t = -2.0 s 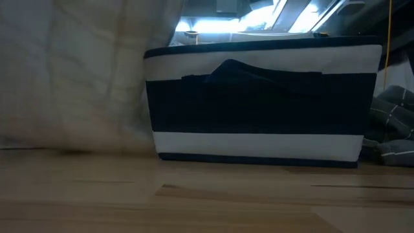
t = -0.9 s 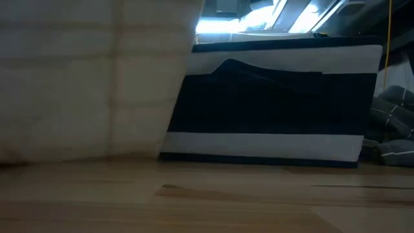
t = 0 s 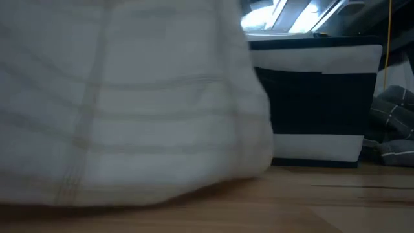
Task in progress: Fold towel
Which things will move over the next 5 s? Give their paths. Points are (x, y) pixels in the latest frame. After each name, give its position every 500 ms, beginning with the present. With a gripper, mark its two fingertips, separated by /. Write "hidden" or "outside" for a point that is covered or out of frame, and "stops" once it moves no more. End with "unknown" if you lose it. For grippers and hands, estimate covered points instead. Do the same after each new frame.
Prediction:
white plaid towel: (123, 97) (121, 101) (122, 98) (124, 97) (121, 101) (120, 109) (124, 120) (117, 125) (107, 126) (106, 122) (111, 116)
navy and white striped basket: (261, 102) (261, 102) (261, 102) (261, 102) (261, 102) (261, 102) (261, 102) (251, 109) (239, 116) (235, 118) (235, 118)
robot's right gripper: outside outside outside outside outside outside (212, 23)/(212, 23) (237, 91)/(237, 91) (218, 105)/(218, 105) (208, 101)/(208, 101) (181, 54)/(181, 54)

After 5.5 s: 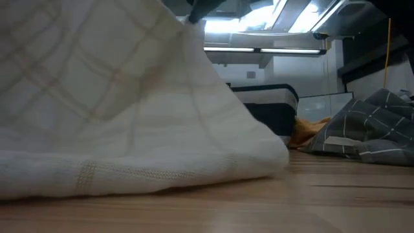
white plaid towel: (116, 110) (107, 99) (97, 89) (100, 90) (96, 86) (86, 78) (83, 76) (94, 76) (131, 74) (144, 73) (151, 72)
robot's right gripper: (190, 18)/(190, 18) (200, 10)/(200, 10) (199, 5)/(199, 5) (199, 5)/(199, 5) outside outside outside outside outside outside outside

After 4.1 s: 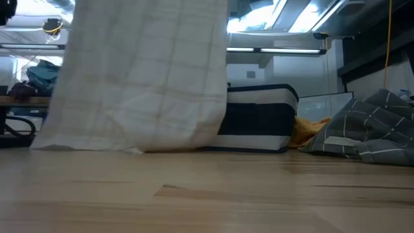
white plaid towel: (139, 73) (146, 73) (150, 72) (145, 73) (143, 74) (127, 74) (118, 74) (126, 75) (139, 78) (138, 81) (147, 88)

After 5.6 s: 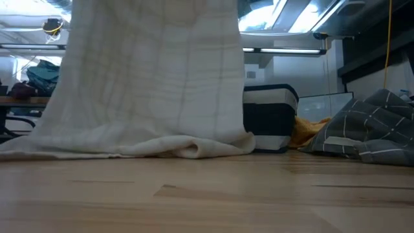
white plaid towel: (148, 84) (138, 78) (129, 72) (155, 70) (147, 72) (155, 73) (141, 72) (123, 73) (122, 75) (165, 70) (165, 78)

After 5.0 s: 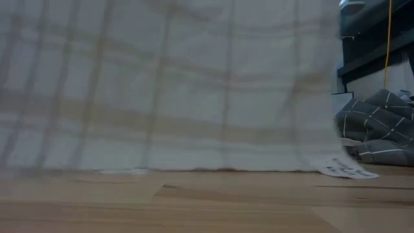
white plaid towel: (165, 78) (191, 87) (178, 94) (159, 96) (140, 96) (152, 90) (198, 87) (209, 95) (189, 107) (168, 120) (188, 118)

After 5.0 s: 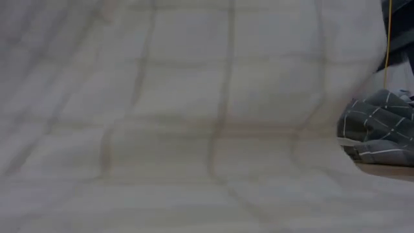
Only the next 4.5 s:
white plaid towel: (188, 118) (180, 129) (184, 141) (182, 141) (201, 138) (199, 138) (202, 132) (207, 123) stops

